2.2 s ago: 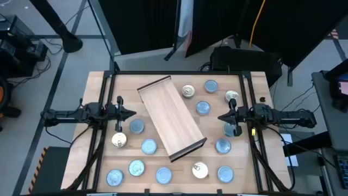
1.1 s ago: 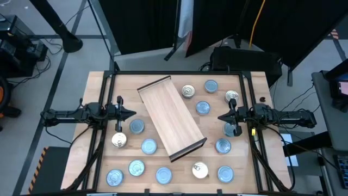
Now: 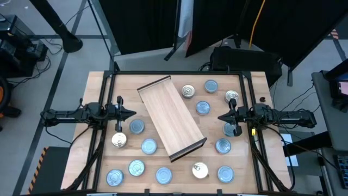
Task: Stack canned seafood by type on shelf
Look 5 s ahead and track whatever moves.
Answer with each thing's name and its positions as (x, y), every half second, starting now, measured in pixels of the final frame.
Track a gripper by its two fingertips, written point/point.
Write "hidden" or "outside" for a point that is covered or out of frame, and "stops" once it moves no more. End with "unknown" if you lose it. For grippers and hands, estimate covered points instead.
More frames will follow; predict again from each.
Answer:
robot's left gripper: (136, 113)/(136, 113) (136, 113)/(136, 113) (136, 113)/(136, 113) (136, 113)/(136, 113) (136, 113)/(136, 113) (136, 113)/(136, 113) (136, 113)/(136, 113) (136, 112)/(136, 112) (134, 110)/(134, 110) (118, 92)/(118, 92) (130, 103)/(130, 103)

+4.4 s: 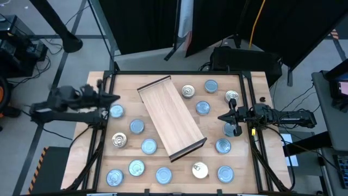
robot's left gripper: (121, 96)/(121, 96) (127, 97)/(127, 97) (140, 109)/(140, 109) (139, 103)/(139, 103) (129, 112)/(129, 112) (120, 110)/(120, 110) (119, 114)/(120, 114) (119, 113)/(119, 113) (122, 113)/(122, 113) stops
robot's right gripper: (218, 118)/(218, 118) (218, 118)/(218, 118) (225, 106)/(225, 106) (229, 89)/(229, 89) (222, 103)/(222, 103) stops

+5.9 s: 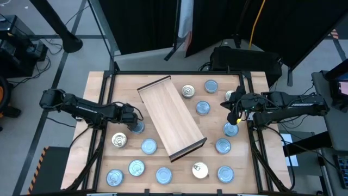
blue tuna can: hidden hidden hidden (128, 108) (130, 107) (128, 107) (126, 107) (139, 103) (160, 98) (160, 97) (162, 94)
robot's left gripper: (128, 116)/(128, 116) (129, 118)/(129, 118) (124, 104)/(126, 112) (127, 101)/(129, 112) (128, 101)/(128, 111) (126, 102)/(126, 111) (127, 106)/(127, 110) (135, 105)/(135, 110) (155, 94)/(157, 98) (154, 93)/(156, 95) (153, 92)/(157, 96)

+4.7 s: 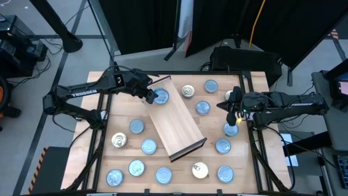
robot's left gripper: (155, 94)/(157, 96) (152, 91)/(158, 95) (150, 85)/(156, 91) (161, 89)/(163, 93) (159, 87)/(161, 90) (157, 98)/(159, 102) (151, 120)/(152, 124) (149, 123)/(150, 127) stops
robot's right gripper: (216, 106)/(216, 106) (216, 106)/(216, 106) (216, 106)/(216, 106) (216, 105)/(216, 105) (216, 105)/(216, 105) (221, 109)/(221, 109) (225, 121)/(225, 121) (226, 126)/(226, 126) (225, 125)/(225, 125) (223, 124)/(223, 124) (219, 119)/(219, 119)

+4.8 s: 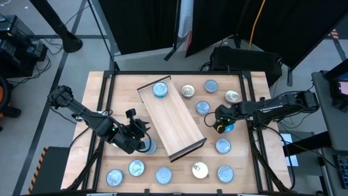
blue tuna can: (227, 126) (223, 122) (220, 119) (218, 117) (221, 119) (227, 120) (233, 120) (234, 116) (233, 114) (232, 116) (218, 107)
robot's right gripper: (221, 122)/(221, 122) (217, 111)/(217, 111) (225, 119)/(225, 119) (225, 120)/(225, 120) (226, 123)/(226, 123) (226, 130)/(226, 130) (229, 120)/(228, 112) (234, 117)/(230, 107) (234, 115)/(231, 108) (233, 121)/(232, 117) (216, 109)/(215, 105)

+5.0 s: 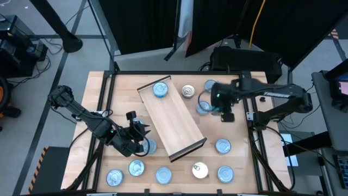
blue tuna can: (218, 107) (181, 70) (158, 81) (157, 84) (158, 86) stops
robot's left gripper: (150, 126)/(150, 130) (146, 115)/(148, 119) (134, 107)/(136, 110) (134, 108)/(136, 112) (134, 109)/(136, 112) (134, 109)/(136, 113) (134, 109)/(136, 113) (135, 118)/(136, 122) (137, 132)/(138, 136) (136, 150)/(137, 154) (129, 165)/(130, 170)
robot's right gripper: (216, 109)/(215, 105) (180, 70)/(182, 65) (159, 79)/(160, 76) (157, 85)/(159, 83) (159, 86)/(161, 84) (159, 86)/(164, 79) (162, 87)/(167, 78) (203, 104)/(208, 91) (212, 108)/(217, 101) (217, 106)/(220, 103) (216, 105)/(217, 103)

